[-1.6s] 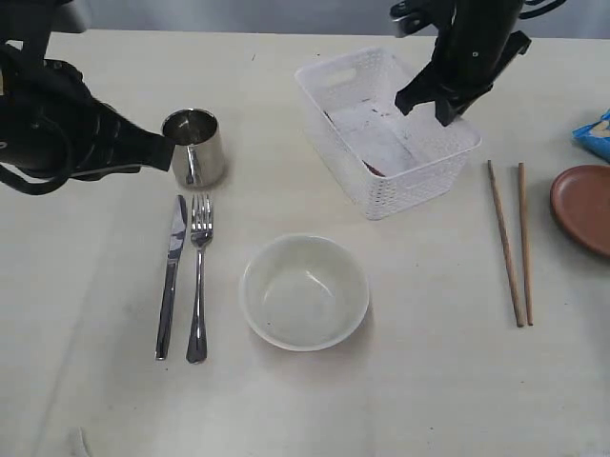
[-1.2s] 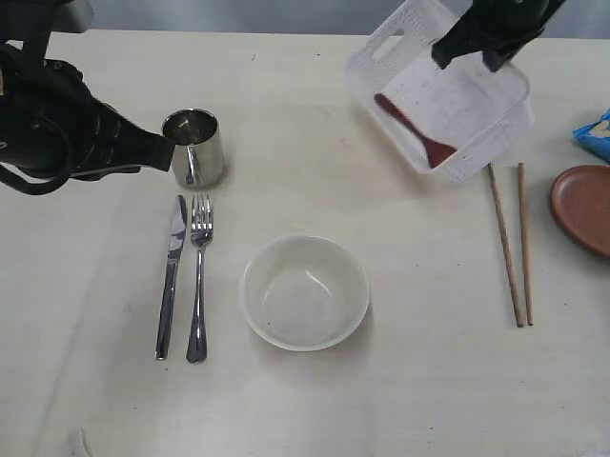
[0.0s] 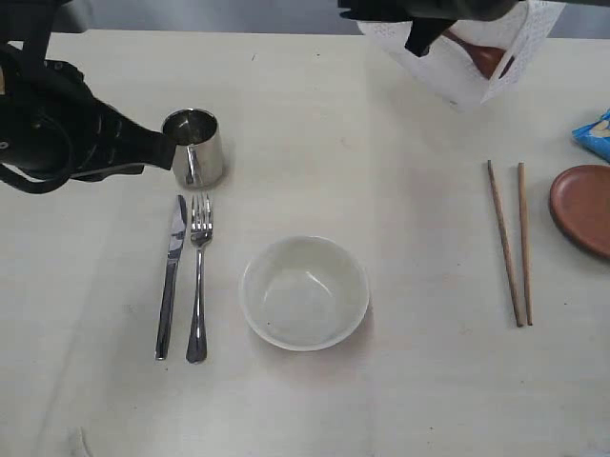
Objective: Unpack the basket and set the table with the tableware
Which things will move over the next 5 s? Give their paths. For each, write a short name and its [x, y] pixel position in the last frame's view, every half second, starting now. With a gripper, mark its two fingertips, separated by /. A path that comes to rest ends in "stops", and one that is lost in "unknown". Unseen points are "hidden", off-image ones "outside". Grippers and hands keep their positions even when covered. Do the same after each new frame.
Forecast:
white plastic basket: [462, 30] [451, 35] [440, 40] [436, 47] [432, 53] [427, 65] [430, 82] [462, 90] [486, 79] [494, 53] [502, 27]
red-brown wooden spoon: [465, 46] [449, 57] [434, 69] [429, 76] [424, 83] [421, 88] hidden [384, 137] [389, 141] [392, 144] [396, 148]
robot's right gripper: outside outside outside outside [473, 20]/[475, 17] [481, 28]/[483, 25] [483, 48]/[484, 45] [469, 45]/[470, 42] [535, 48]/[536, 45] outside [557, 21]/[560, 19]

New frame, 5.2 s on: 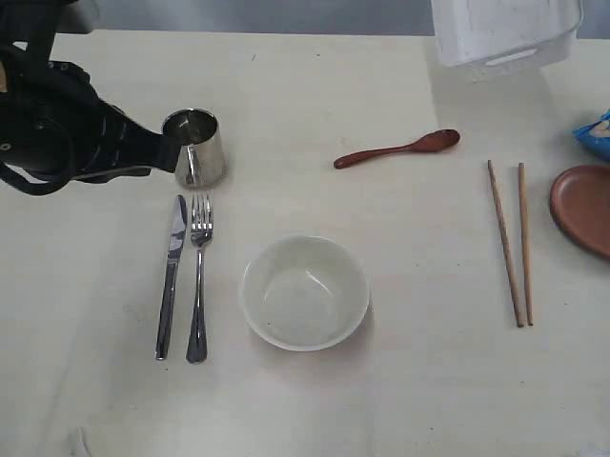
white plastic basket: [505, 17] [496, 44] [489, 66] stops
robot's left gripper: [154, 163]/[154, 163] [154, 163]/[154, 163] [154, 163]/[154, 163] [155, 161]/[155, 161] [153, 166]/[153, 166] [128, 174]/[128, 174] [77, 168]/[78, 168] [83, 173]/[84, 173] [88, 169]/[88, 169] [91, 166]/[92, 166] [92, 165]/[92, 166]
robot's right gripper: outside [541, 52]/[543, 53] [527, 52]/[560, 57] outside [565, 48]/[565, 48] [486, 169]/[486, 169] [489, 168]/[489, 168] [451, 157]/[451, 157] [395, 106]/[395, 106] [384, 148]/[388, 120] [379, 174]/[381, 148]

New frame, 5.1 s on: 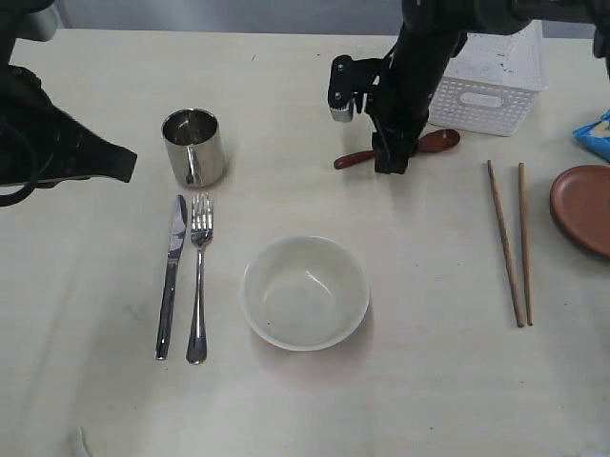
red-brown wooden spoon: [397, 149] [404, 165] [359, 182] [313, 200] [268, 217] [267, 233] [267, 249] [266, 263] [265, 274] stops
robot's right gripper: [379, 173]/[380, 147] [382, 173]/[382, 166] [343, 136]/[346, 128] [244, 187]/[250, 177] [239, 210]/[245, 199] [232, 227]/[239, 217] [236, 244]/[242, 234] [237, 250]/[244, 240] [230, 265]/[252, 234] [331, 146]/[335, 142] [520, 178]/[520, 178]

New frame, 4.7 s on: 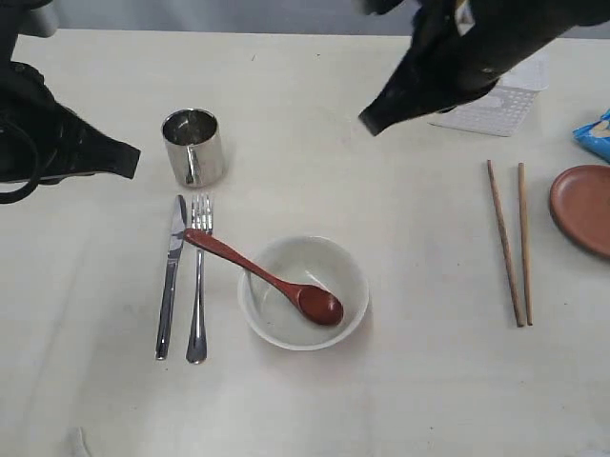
wooden chopstick: [505, 244] [505, 244] [505, 244] [505, 244] [505, 244] [482, 230] [435, 217] [345, 244] [320, 283] [306, 288] [307, 290]
robot's right gripper: [424, 99]/[424, 99] [507, 222]/[507, 222] [489, 231]/[519, 229] [489, 238]/[518, 236] [480, 239]/[509, 242] [494, 243]/[499, 243] [427, 205]/[432, 204] [335, 235]/[341, 233] [309, 273]/[315, 271] [297, 278]/[302, 276] [297, 259]/[331, 243]

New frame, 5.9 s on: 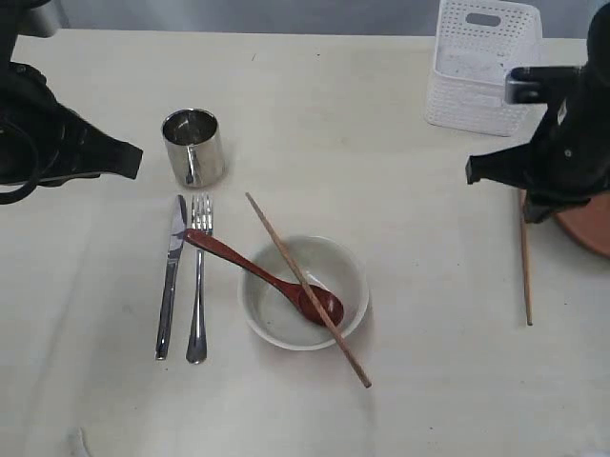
wooden chopstick: [525, 244] [525, 244] [515, 240] [489, 230] [447, 208] [351, 208] [321, 256] [322, 262] [319, 270] [319, 274] [327, 275]
robot's right gripper: [531, 219]/[532, 219] [516, 246]/[547, 248] [515, 259]/[546, 259] [523, 260]/[529, 260] [446, 215]/[452, 213] [348, 218]/[354, 215] [320, 261]/[325, 258] [320, 266]/[326, 264] [317, 274]/[323, 272] [316, 275]/[321, 272] [305, 280]/[332, 268]

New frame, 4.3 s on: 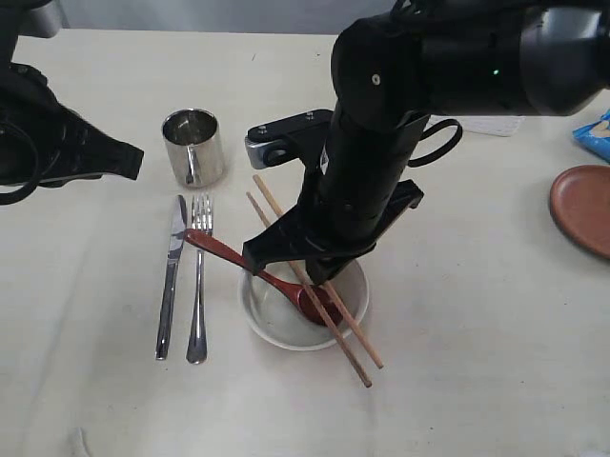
wooden chopstick: [318, 271] [319, 277] [350, 264] [387, 259] [421, 254] [441, 251] [439, 252] [406, 251] [344, 257] [322, 272] [321, 273]
robot's right gripper: [316, 275]/[321, 272] [315, 275]/[322, 272] [305, 280]/[332, 268] [319, 244]/[346, 230] [394, 218]/[420, 208] [414, 233]/[438, 225] [421, 244]/[433, 239] [409, 236]/[415, 234] [325, 238]/[331, 236] [301, 246]/[307, 244] [301, 249]/[307, 247]

